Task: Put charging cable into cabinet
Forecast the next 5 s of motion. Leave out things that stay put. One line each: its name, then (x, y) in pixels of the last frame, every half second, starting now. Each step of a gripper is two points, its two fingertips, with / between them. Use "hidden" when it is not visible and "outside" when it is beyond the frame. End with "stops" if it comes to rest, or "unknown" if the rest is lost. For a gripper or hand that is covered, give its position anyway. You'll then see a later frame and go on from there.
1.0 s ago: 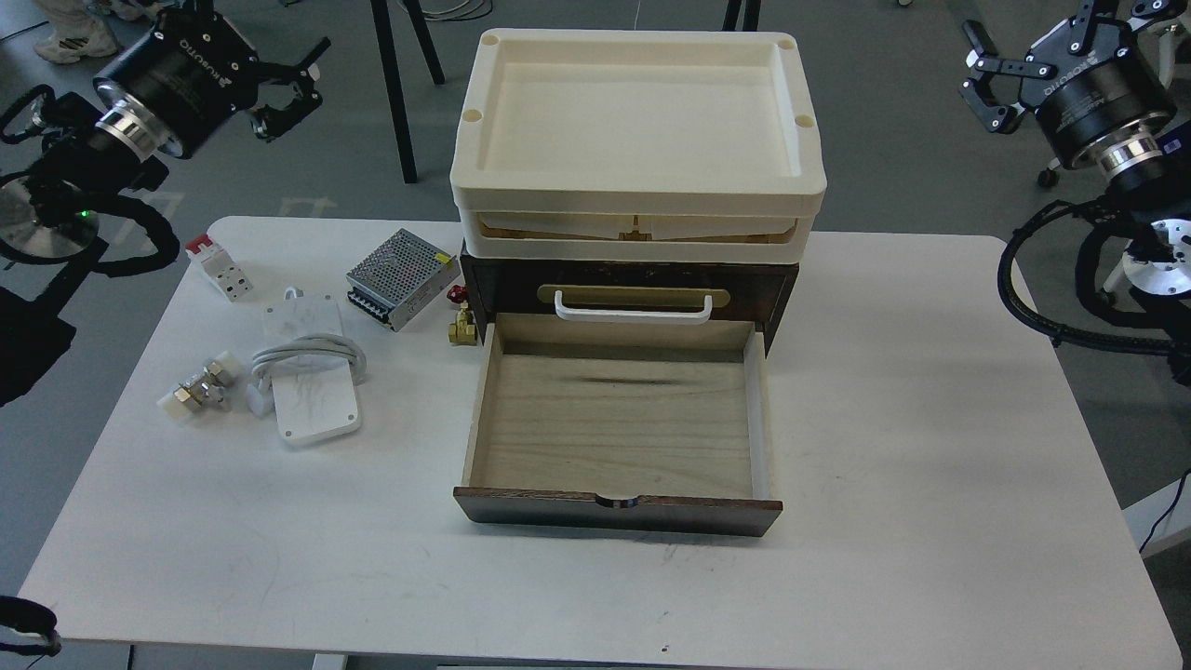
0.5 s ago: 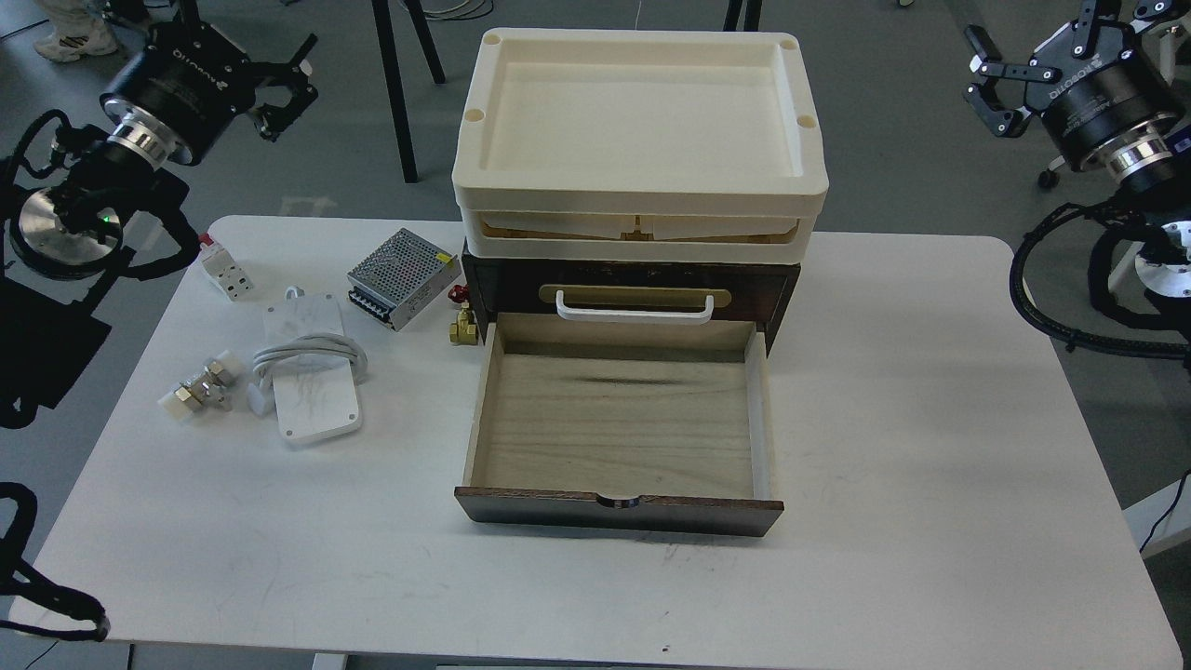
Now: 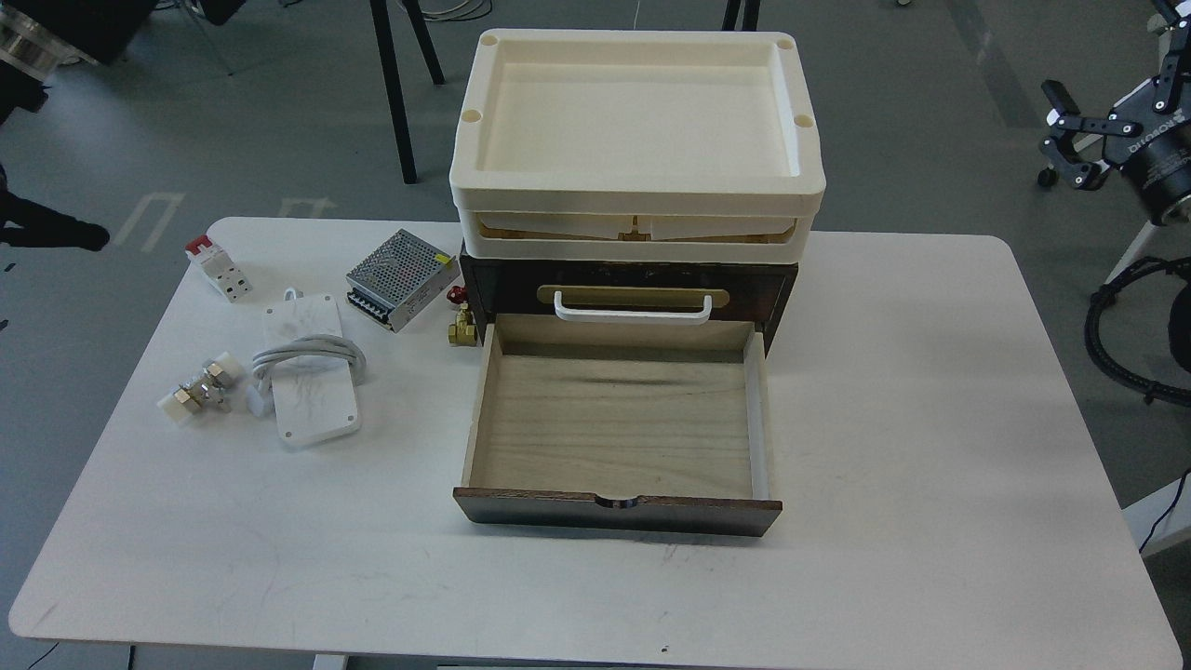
white power strip with coiled cable: (311, 369) (311, 369) (311, 369) (311, 369) (324, 369) (350, 335) (560, 405) (580, 371) (592, 410) (597, 426) (597, 426)
robot's left gripper: outside (367, 242)/(316, 233) (322, 346)/(266, 313) (325, 360)/(292, 335) (318, 340)/(318, 340) (306, 289)/(306, 289) (545, 359)/(545, 359) (548, 339)/(548, 339) (573, 368)/(534, 375) (442, 272)/(416, 304) outside
robot's right gripper: outside/(1051, 73) outside/(1104, 105) outside/(1107, 120) outside/(1105, 143) outside/(1106, 149) outside/(1113, 155) outside/(1171, 144) outside/(1187, 140) outside/(1188, 140) outside/(1186, 122) outside/(970, 47)

